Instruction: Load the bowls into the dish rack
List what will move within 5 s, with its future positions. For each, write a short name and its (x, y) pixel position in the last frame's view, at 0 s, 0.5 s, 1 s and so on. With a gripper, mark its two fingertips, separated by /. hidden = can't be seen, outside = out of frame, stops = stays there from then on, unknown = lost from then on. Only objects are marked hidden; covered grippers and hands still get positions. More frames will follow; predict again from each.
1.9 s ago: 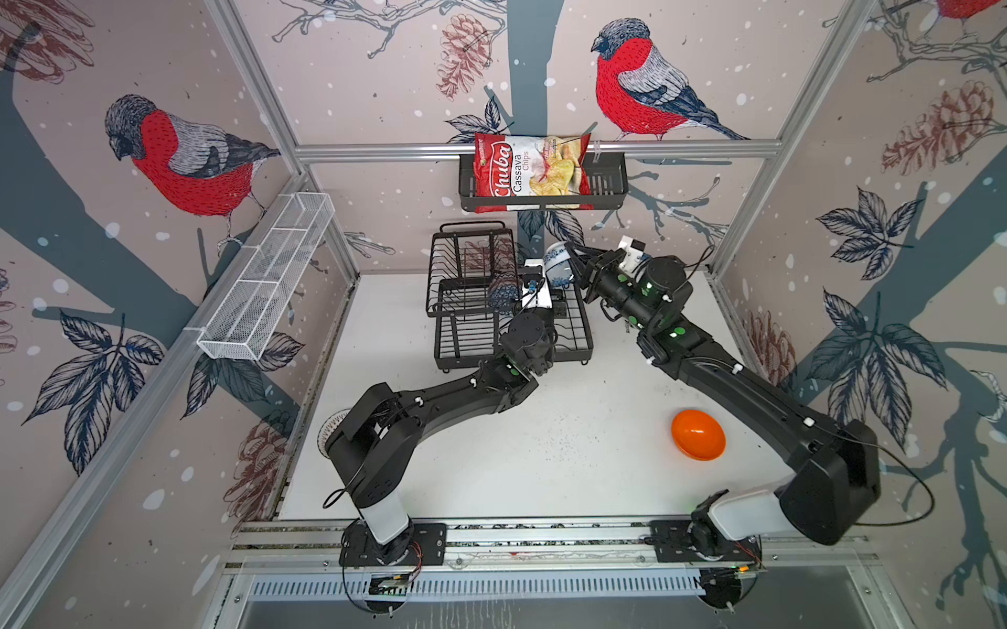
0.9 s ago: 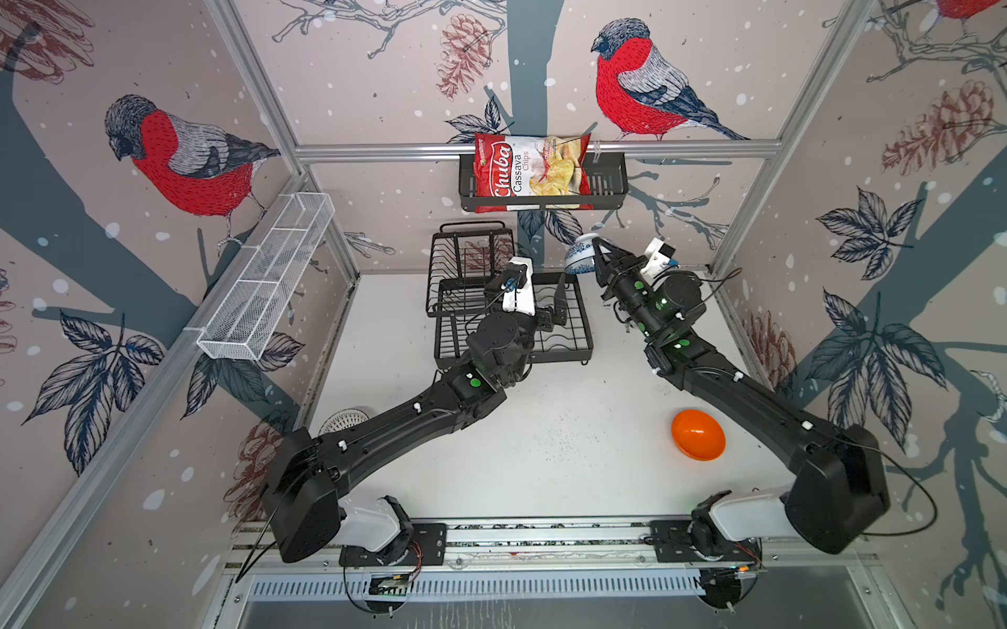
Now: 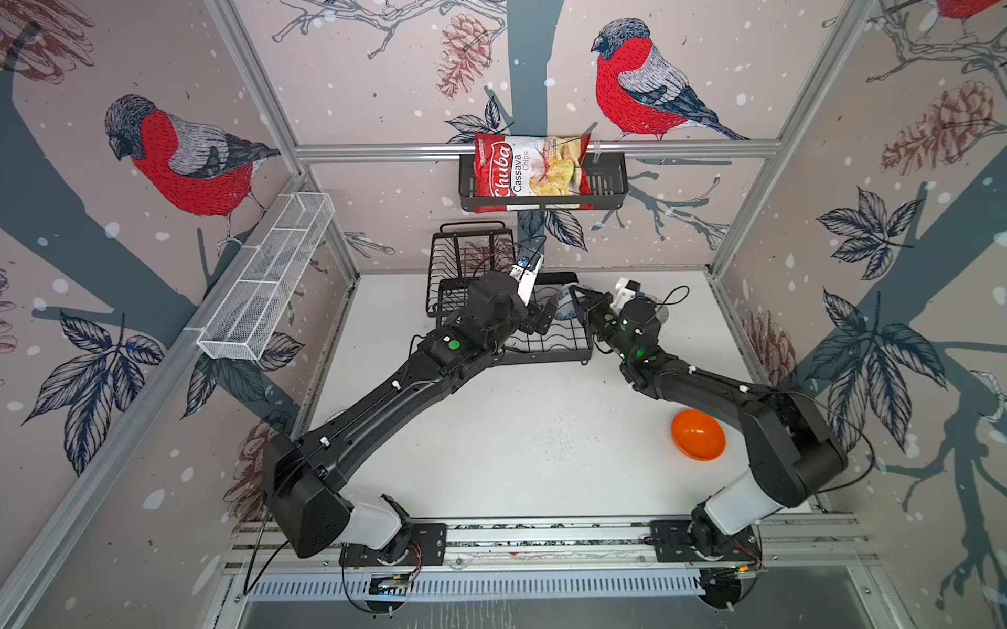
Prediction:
blue and white bowl: (563, 303) (544, 305) (527, 308) (513, 313) (508, 312) (507, 315) (508, 318) stops
robot's left gripper: (513, 275)/(554, 295) (499, 278)/(539, 295) (485, 274)/(525, 286) (481, 273)/(520, 283) stops
robot's right gripper: (571, 287)/(571, 289) (544, 288)/(544, 289) (526, 287)/(527, 289) (512, 293)/(512, 294) (503, 289)/(503, 290) (501, 292)/(501, 294) (503, 296)/(503, 297) (504, 300)/(504, 301) stops

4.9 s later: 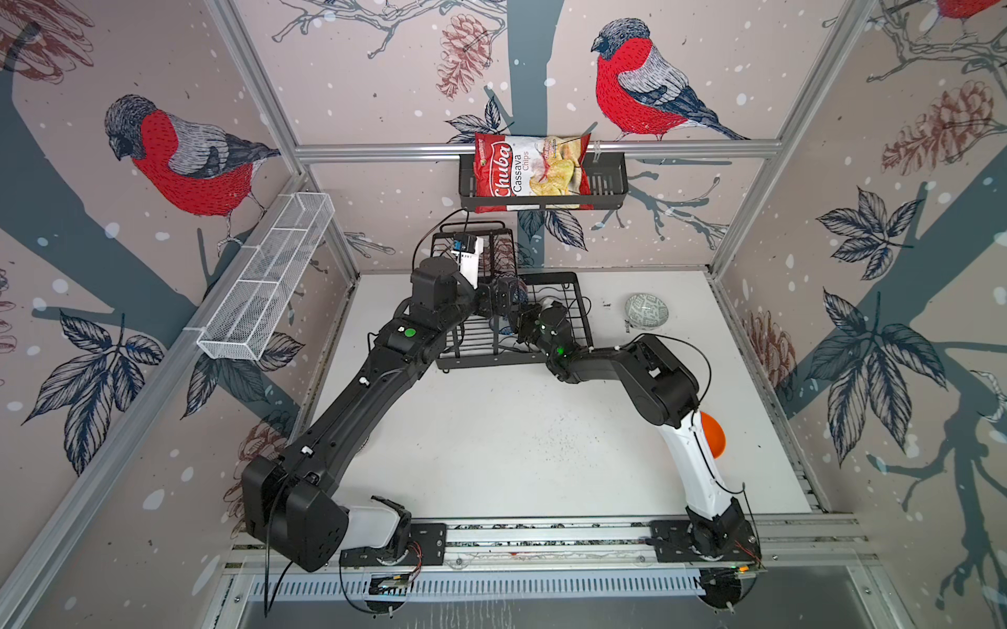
robot's left gripper: (478, 273)/(516, 281) (478, 273)/(516, 281) (478, 273)/(516, 281) (478, 273)/(516, 281) (478, 273)/(516, 281) (478, 273)/(516, 280) (474, 274)/(512, 281) (424, 273)/(468, 271) (366, 360)/(396, 333) (355, 415)/(377, 378) (353, 427)/(372, 392)
robot's right gripper: (505, 303)/(505, 306) (505, 302)/(505, 306) (507, 300)/(507, 306) (508, 300)/(508, 307) (514, 292)/(514, 306) (528, 289)/(528, 309) (559, 276)/(572, 299) (592, 303)/(624, 314) (586, 331)/(621, 332) (576, 338)/(610, 335) (577, 338)/(610, 336)

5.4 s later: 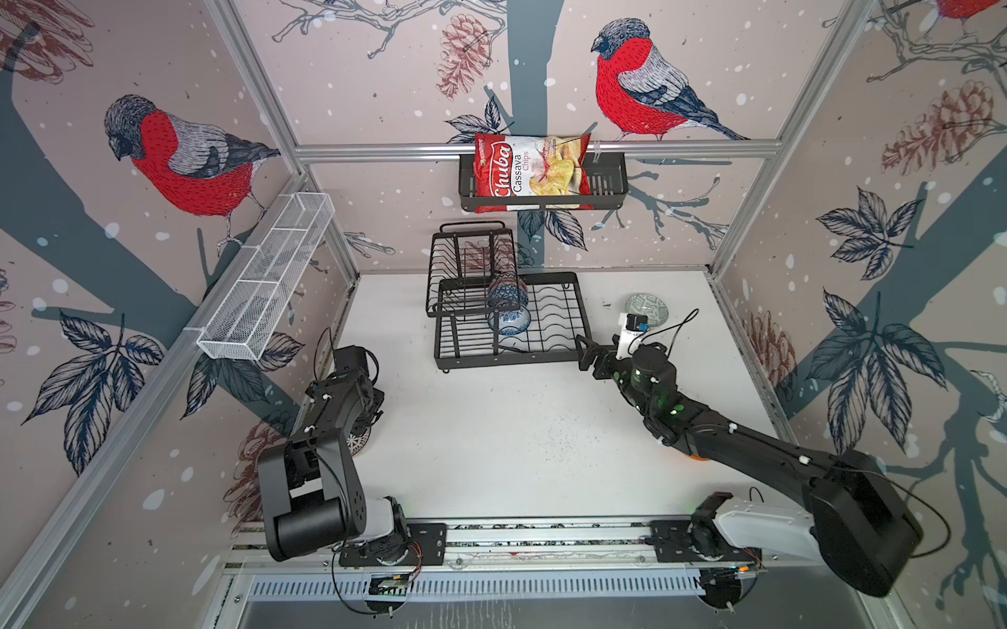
white lattice-patterned bowl: (345, 432) (342, 432) (341, 421) (393, 379) (479, 323) (556, 340) (563, 371) (563, 390) stops
robot's left gripper: (357, 426)/(367, 408) (356, 420)/(358, 417) (375, 393)/(377, 391) (377, 349)/(379, 347) (497, 310)/(500, 310) (584, 349)/(588, 350) (594, 399)/(596, 401) (577, 411)/(579, 413) (575, 404)/(582, 410) (571, 386)/(590, 400) (537, 329)/(577, 344)
robot's right gripper: (578, 337)/(612, 336) (583, 335)/(617, 335) (590, 333)/(624, 335) (598, 331)/(631, 336) (617, 328)/(650, 339) (668, 333)/(696, 357) (676, 337)/(701, 364) (678, 338)/(702, 364) (677, 338)/(700, 365) (677, 338)/(699, 365) (644, 330)/(673, 351)

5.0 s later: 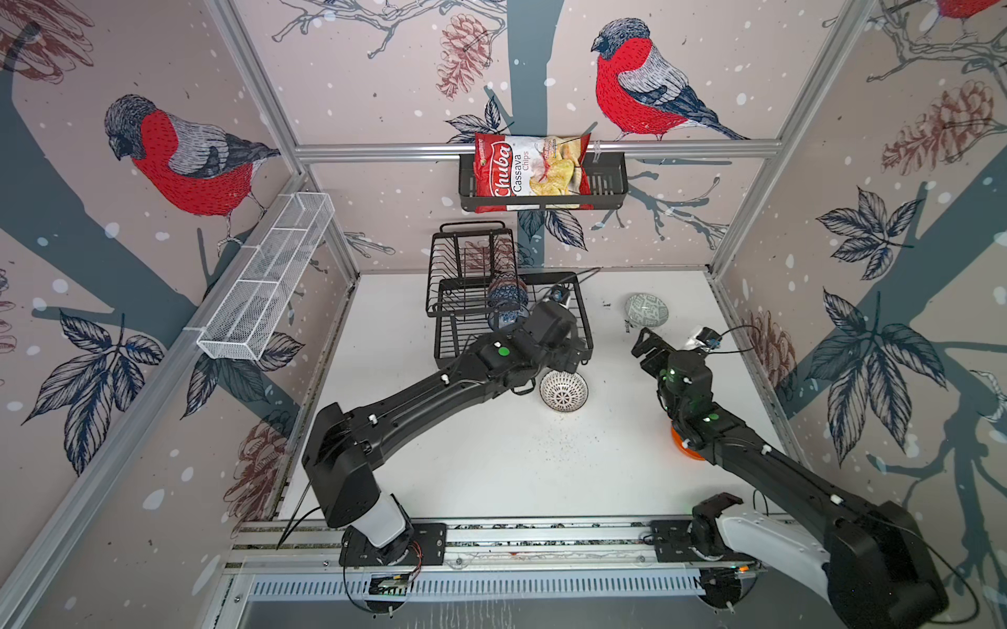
white lattice-patterned bowl: (563, 390) (563, 390) (563, 390) (563, 390) (563, 390) (560, 386) (565, 379) (582, 367) (595, 358) (585, 360) (571, 360)
robot's left gripper: (537, 329)/(577, 344) (516, 313)/(556, 323) (503, 333)/(542, 333) (509, 339)/(547, 336) (514, 342)/(550, 339) (516, 342)/(552, 339) (518, 341)/(554, 340) (538, 346)/(567, 348) (556, 360)/(582, 365) (562, 362)/(573, 364) (554, 358)/(556, 358)
robot's right gripper: (644, 330)/(674, 351) (597, 337)/(636, 341) (579, 356)/(616, 352) (570, 366)/(596, 362) (572, 373)/(589, 370) (572, 379)/(577, 378) (579, 377)/(580, 377) (607, 358)/(608, 357) (612, 356)/(613, 356) (605, 357)/(607, 357) (591, 358)/(593, 358)

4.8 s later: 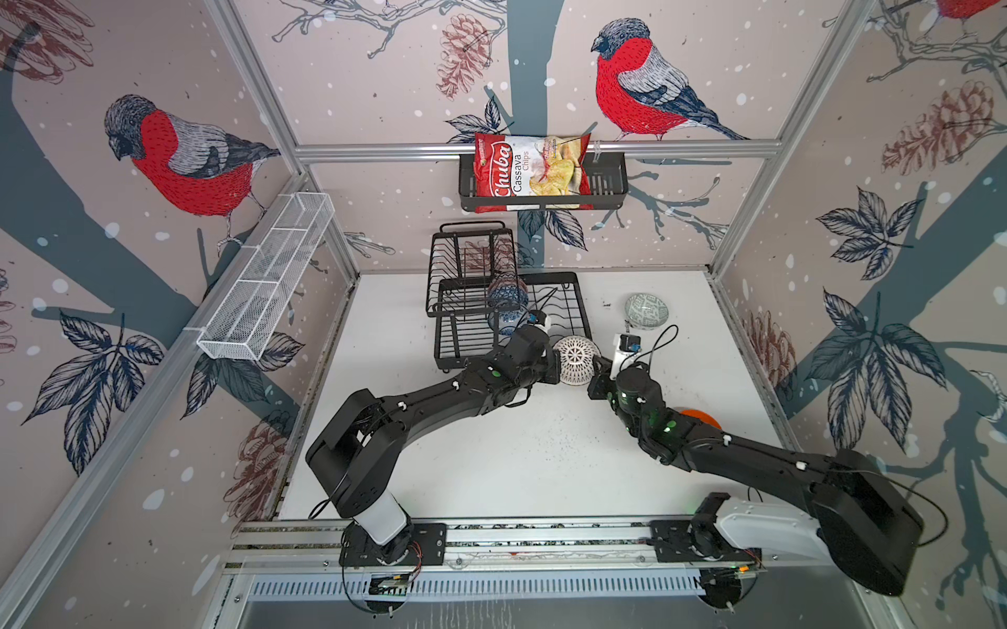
white lattice-patterned bowl: (574, 360) (566, 360) (564, 350) (562, 323) (556, 297) (549, 291) (548, 290) (550, 294) (553, 295) (553, 293) (560, 290)
robot's left gripper: (559, 359)/(561, 359) (549, 357)/(552, 357) (542, 343)/(544, 343) (538, 301)/(541, 301) (528, 294)/(531, 295) (521, 289)/(524, 289) (519, 288)/(522, 288) (523, 290)/(526, 291) (535, 299)/(538, 300) (535, 300)/(538, 301) (532, 299)/(546, 302)
robot's right gripper: (596, 357)/(597, 357) (584, 356)/(589, 356) (588, 346)/(616, 347) (639, 260)/(667, 278) (632, 219)/(643, 242) (581, 261)/(594, 277) (568, 275)/(575, 289) (554, 283)/(555, 293) (558, 288)/(557, 291) (557, 290)/(557, 291) (565, 281)/(565, 282)

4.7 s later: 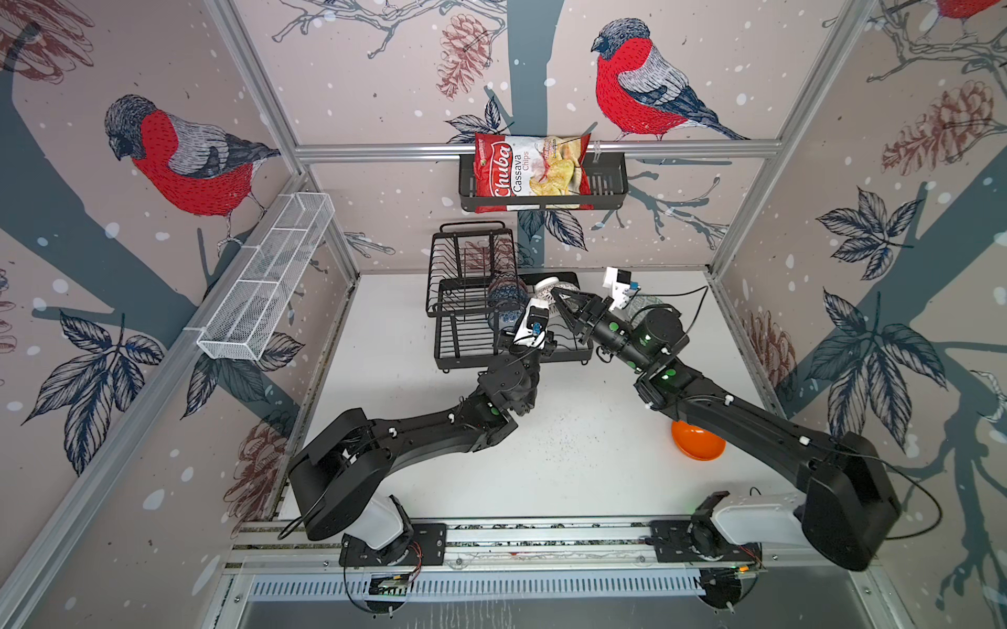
white lattice-patterned bowl: (552, 292) (566, 289) (579, 285) (578, 281) (558, 277) (554, 280) stops
robot's left gripper: (532, 300)/(537, 301) (526, 296)/(549, 301) (503, 266)/(549, 276) (496, 249)/(537, 261) (487, 251)/(525, 263) stops
robot's right gripper: (555, 289)/(555, 291) (574, 279)/(574, 280) (589, 275)/(590, 275) (580, 280)/(580, 281) (557, 268)/(558, 269) (544, 267)/(545, 268) (544, 274)/(545, 275) stops

